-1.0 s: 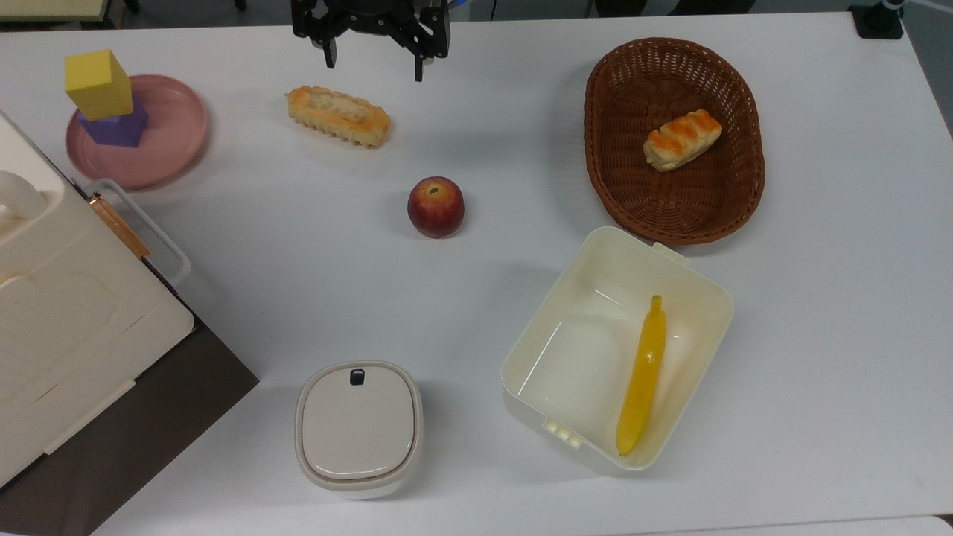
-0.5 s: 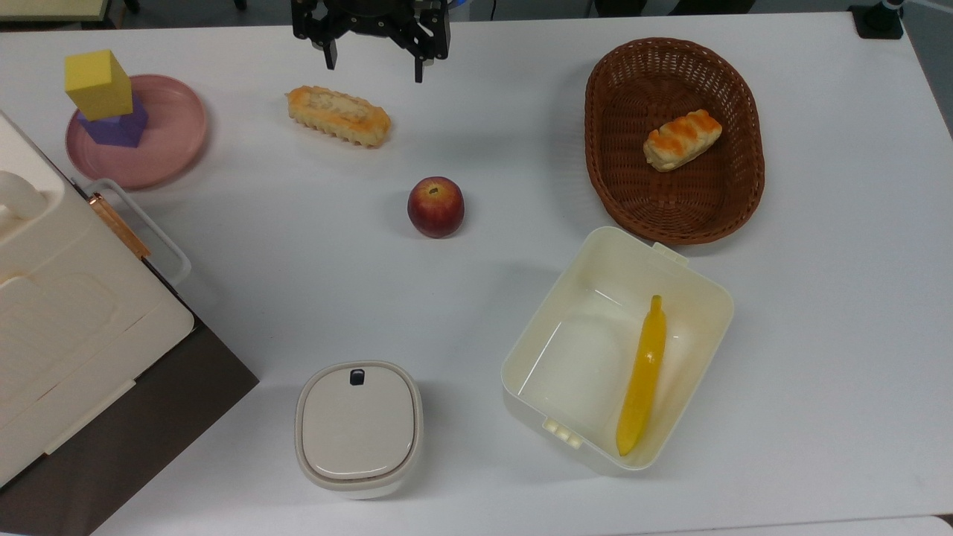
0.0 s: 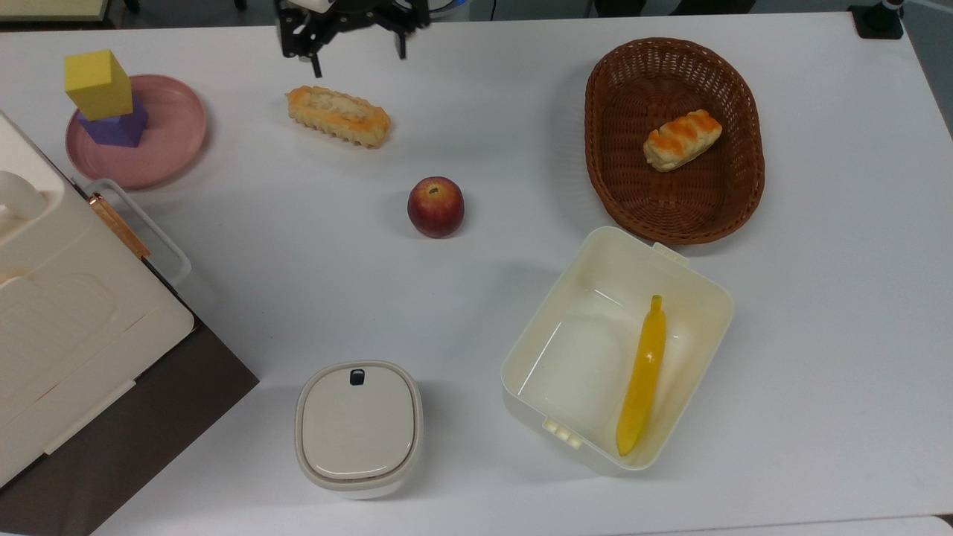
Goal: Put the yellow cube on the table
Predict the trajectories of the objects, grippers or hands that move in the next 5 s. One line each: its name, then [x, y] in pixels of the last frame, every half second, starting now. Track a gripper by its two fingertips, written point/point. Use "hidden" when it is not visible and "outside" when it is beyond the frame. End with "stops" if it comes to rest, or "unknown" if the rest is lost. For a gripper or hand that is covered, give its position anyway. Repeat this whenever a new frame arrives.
yellow cube: [98, 85] [98, 85] [98, 85] [98, 85] [98, 85] [98, 85] [100, 86] [108, 96] [230, 145] [340, 195] [327, 251]
gripper: [319, 71]/[396, 55] [302, 64]/[361, 26] [257, 58]/[315, 23] [134, 30]/[205, 15] [59, 45]/[131, 48] [38, 48]/[109, 48] [76, 87]/[134, 83] [85, 96]/[127, 92] [217, 151]/[260, 148] [336, 170]/[392, 174] [367, 154]/[443, 166]

